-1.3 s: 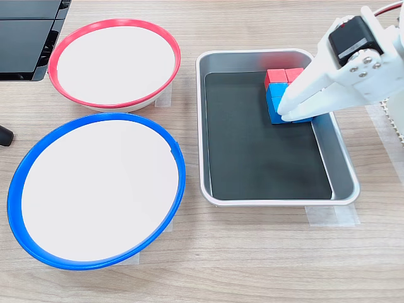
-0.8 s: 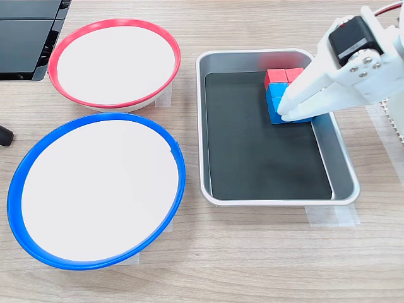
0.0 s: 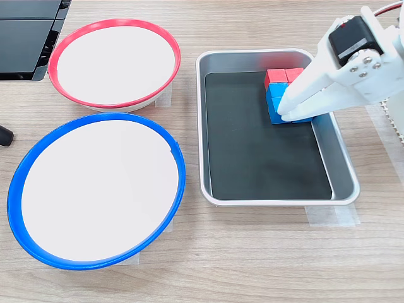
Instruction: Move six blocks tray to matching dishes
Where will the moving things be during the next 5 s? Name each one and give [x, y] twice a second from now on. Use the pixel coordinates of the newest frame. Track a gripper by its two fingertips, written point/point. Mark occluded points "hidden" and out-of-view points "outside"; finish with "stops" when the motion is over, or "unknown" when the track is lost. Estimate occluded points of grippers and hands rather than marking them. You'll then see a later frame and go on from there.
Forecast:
red cube: [276, 80] [276, 80] [276, 80] [276, 80] [276, 80] [276, 80] [276, 90] [273, 99] [270, 100] [262, 105] [247, 116]
red cube: [296, 79] [296, 79] [296, 79] [296, 79] [296, 79] [296, 79] [298, 91] [298, 102] stops
red cube: [300, 93] [300, 93] [300, 93] [300, 93] [300, 93] [300, 93] [300, 106] [299, 118] stops
blue cube: [278, 95] [278, 95] [278, 95] [278, 95] [278, 95] [278, 95] [274, 106] [271, 114] [270, 115] [267, 121] [262, 136]
blue cube: [282, 110] [282, 110] [282, 110] [282, 110] [282, 110] [282, 110] [277, 122] [273, 131] [273, 133] [272, 139] [271, 157]
blue cube: [303, 109] [303, 109] [303, 109] [303, 109] [303, 109] [303, 109] [302, 122] [302, 135] stops
gripper: [285, 112]/[285, 112] [291, 85]/[291, 85] [307, 26]/[307, 26] [278, 48]/[278, 48] [271, 30]/[271, 30] [283, 54]/[283, 54] [285, 66]/[285, 66] [279, 88]/[279, 88] [287, 67]/[287, 67] [281, 85]/[281, 85] [258, 112]/[258, 112]

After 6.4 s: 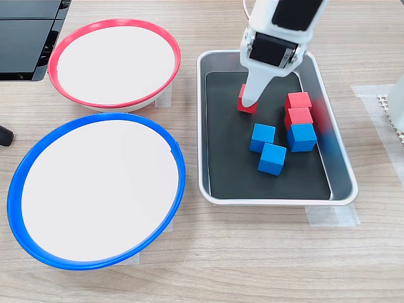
red cube: [248, 99] [166, 76] [122, 76] [119, 73] [119, 73] [119, 73] [119, 73] hidden [119, 73] stops
blue cube: [262, 138] [262, 138] [262, 138] [264, 135] [266, 131] [226, 118] [143, 145] [108, 192] [97, 184] stops
blue cube: [272, 159] [272, 159] [272, 159] [272, 159] [273, 160] [273, 160] [273, 160] [273, 160] [273, 160] [272, 152] [223, 153]
gripper: [248, 96]/[246, 102] [132, 40]/[122, 41] [193, 50]/[192, 51] [265, 118]/[251, 138] [265, 125]/[258, 144] [260, 100]/[257, 108] [123, 158]/[110, 164] [168, 140]/[161, 145] [286, 132]/[277, 157] [272, 150]/[267, 168] [205, 112]/[194, 119]

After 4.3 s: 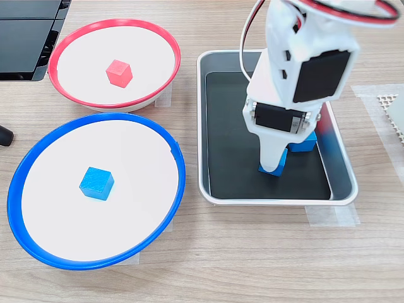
blue cube: [97, 184] [97, 184] [96, 183] [92, 183] [90, 183] stops
blue cube: [273, 160] [271, 140] [151, 172] [121, 185] [116, 190] [116, 190] [116, 190] [116, 190] [116, 190] [115, 190] [112, 188]
blue cube: [302, 138] [302, 138] [302, 138] [302, 138] [302, 138] [302, 138] [308, 137] [306, 140] [276, 143] [158, 153] [106, 217]
gripper: [276, 146]/[269, 169] [275, 138]/[272, 148] [137, 146]/[122, 151] [234, 91]/[233, 93] [294, 105]/[293, 107] [315, 119]/[292, 125] [307, 132]/[286, 138] [316, 131]/[295, 140] [299, 144]/[291, 148] [156, 156]/[142, 157] [182, 138]/[172, 140]

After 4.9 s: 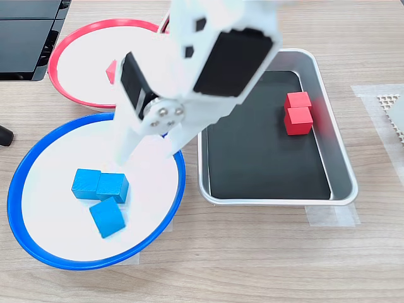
red cube: [297, 105] [297, 105] [297, 105] [297, 104] [296, 103] [296, 103] [296, 103] [296, 103] [296, 103] [296, 102] [272, 101]
red cube: [299, 121] [299, 121] [299, 121] [298, 121] [284, 115] [221, 81] [159, 46] [124, 77] [119, 84] stops
gripper: [155, 163]/[122, 168] [281, 98]/[267, 102] [313, 103]/[291, 111] [309, 112]/[287, 121] [290, 118]/[269, 123] [287, 125]/[278, 128] [166, 52]/[155, 50] [153, 47]/[126, 42] [267, 61]/[256, 83] [294, 95]/[295, 122] [286, 99]/[287, 107]

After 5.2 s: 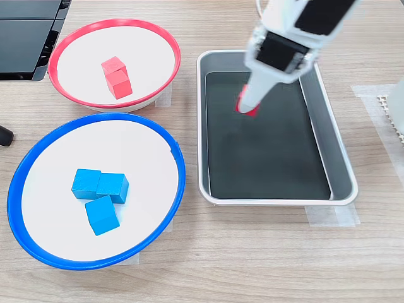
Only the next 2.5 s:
red cube: [248, 101] [140, 75] [136, 84] stops
gripper: [252, 99]/[249, 106] [125, 54]/[111, 53] [150, 32]/[147, 30] [267, 95]/[267, 95] [273, 105]/[273, 105] [273, 105]/[273, 105]

